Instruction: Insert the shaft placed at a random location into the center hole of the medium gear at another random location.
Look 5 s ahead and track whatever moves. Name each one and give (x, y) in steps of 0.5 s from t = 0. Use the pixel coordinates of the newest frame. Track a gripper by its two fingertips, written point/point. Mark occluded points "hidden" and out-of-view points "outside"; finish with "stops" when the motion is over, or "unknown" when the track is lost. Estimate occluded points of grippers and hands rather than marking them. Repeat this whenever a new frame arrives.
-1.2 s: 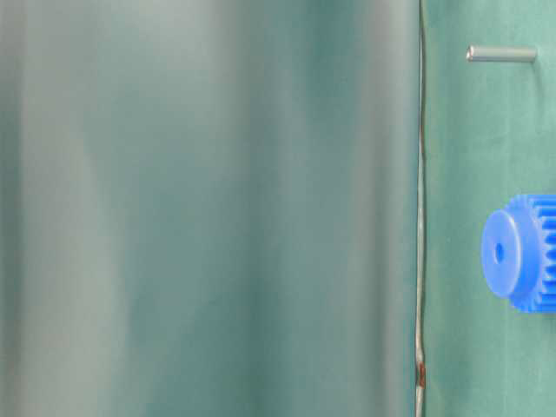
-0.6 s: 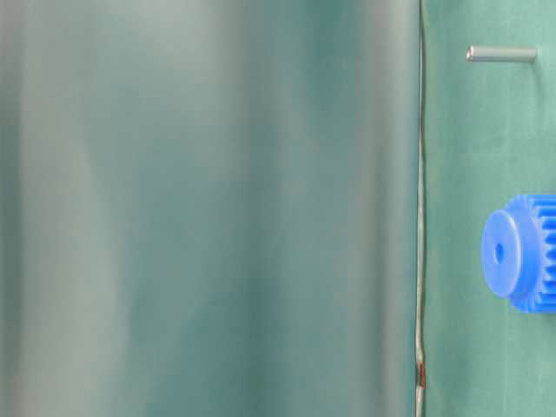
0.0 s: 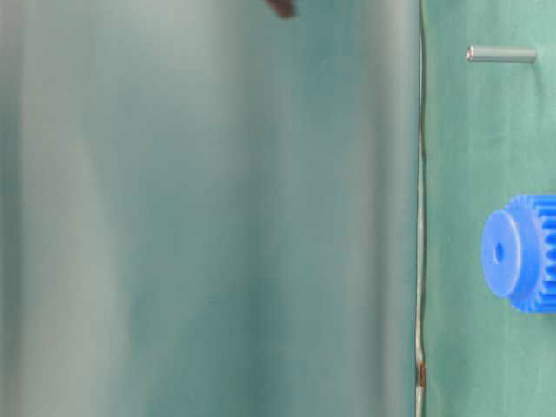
silver metal shaft: (501, 54) (501, 54) (501, 54) (502, 55) (474, 60) (416, 67) (401, 83) (404, 173) (414, 239) (444, 253) (466, 254)
black robot gripper: (288, 16)/(283, 14) (422, 51)/(399, 54) (488, 59)/(456, 58) (495, 61)/(476, 59) (463, 64)/(455, 63) (405, 69)/(399, 68) (389, 86)/(383, 85) (392, 177)/(386, 175) (401, 244)/(395, 242) (432, 260)/(425, 257) (454, 262)/(448, 259)

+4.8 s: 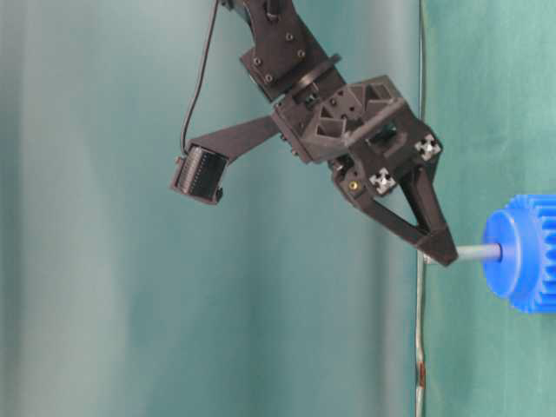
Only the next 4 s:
silver metal shaft: (462, 254) (470, 254) (482, 253) (498, 253) (506, 254) hidden hidden (523, 253) (523, 253)
black robot gripper: (451, 262)/(444, 259) (458, 261)/(451, 258) (471, 260)/(464, 257) (488, 260)/(480, 257) (497, 262)/(487, 258) (507, 266)/(480, 253) (470, 267)/(435, 247) (411, 251)/(384, 234) (419, 216)/(391, 202)

